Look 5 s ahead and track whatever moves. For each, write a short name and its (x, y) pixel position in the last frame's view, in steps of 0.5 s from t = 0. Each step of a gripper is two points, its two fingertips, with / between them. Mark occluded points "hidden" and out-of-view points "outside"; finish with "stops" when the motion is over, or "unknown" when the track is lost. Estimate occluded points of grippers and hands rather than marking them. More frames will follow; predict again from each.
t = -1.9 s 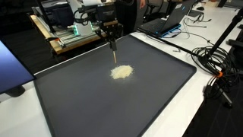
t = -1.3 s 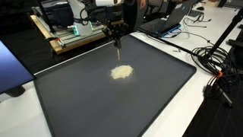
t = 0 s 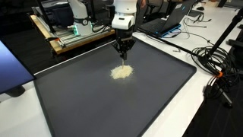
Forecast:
wooden stick with black grip: (123, 61) (123, 63) (123, 64) (123, 64) (123, 65) (121, 65) (121, 62) (123, 57) (128, 52) (133, 50) (134, 49)
gripper: (122, 57)/(124, 57) (122, 60)/(124, 60) (123, 62)/(124, 62) (122, 62)/(124, 62) (122, 62)/(124, 62) (119, 63)/(121, 63) (120, 60)/(122, 60) (122, 53)/(124, 53) (129, 49)/(131, 48) (133, 46)/(135, 46) (136, 46)/(138, 46)

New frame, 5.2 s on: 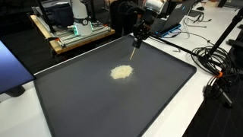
wooden stick with black grip: (134, 49) (136, 48) (140, 51) (144, 55) (143, 58) (140, 62) (138, 65) (135, 68) (132, 72) (128, 75) (125, 74)
gripper: (136, 45)/(137, 46) (137, 42)/(138, 43) (142, 46)/(143, 47) (145, 53)/(146, 53) (145, 56)/(145, 56) (141, 59)/(142, 59) (138, 62)/(139, 62) (134, 66)/(136, 65) (130, 72)/(132, 71) (124, 76)/(126, 75) (121, 73)/(123, 72)

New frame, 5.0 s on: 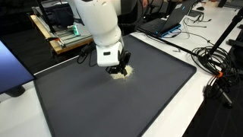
wooden stick with black grip: (125, 74) (120, 69) (116, 65) (115, 62) (114, 61) (113, 62) (113, 64) (112, 67) (110, 70) (108, 74) (108, 72)
gripper: (121, 73)/(123, 72) (117, 67)/(118, 66) (112, 63)/(114, 62) (112, 60)/(114, 58) (112, 59)/(113, 58) (110, 61)/(111, 59) (111, 63)/(113, 61) (107, 68)/(108, 66) (107, 71)/(108, 70) (106, 73)/(107, 71) (104, 71)/(106, 69)

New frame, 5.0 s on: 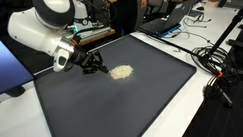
wooden stick with black grip: (108, 72) (111, 64) (117, 59) (118, 57) (122, 52) (125, 51) (125, 57) (125, 61) stops
gripper: (104, 71)/(106, 69) (107, 62)/(108, 61) (114, 57)/(116, 55) (116, 54)/(118, 53) (119, 47)/(120, 46) (124, 47)/(125, 47) (125, 55)/(126, 54) (125, 59)/(125, 58) stops

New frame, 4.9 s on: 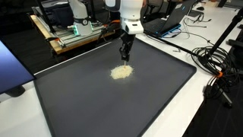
wooden stick with black grip: (125, 62) (125, 62) (126, 58) (127, 54) (128, 51) (132, 50) (135, 48) (134, 48) (133, 48) (137, 50) (139, 55)
gripper: (125, 60)/(126, 59) (125, 60)/(125, 59) (123, 58)/(124, 57) (125, 51)/(125, 50) (128, 47)/(129, 47) (132, 45)/(132, 45) (136, 45)/(137, 46) (136, 46)/(137, 46) (135, 45)/(135, 46) (138, 48)/(138, 48) (141, 53)/(142, 54)

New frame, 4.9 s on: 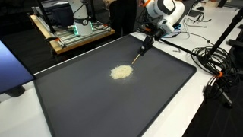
wooden stick with black grip: (139, 55) (141, 58) (143, 61) (142, 62) (140, 64) (137, 67) (134, 68) (131, 67) (130, 66) (130, 64) (130, 64)
gripper: (141, 53)/(141, 53) (143, 57)/(143, 57) (145, 58)/(145, 59) (142, 62)/(142, 62) (142, 62)/(142, 62) (139, 65)/(140, 64) (134, 67)/(135, 66) (131, 66)/(132, 65) (128, 64)/(129, 63) (127, 63)/(129, 61) (126, 63)/(128, 61)

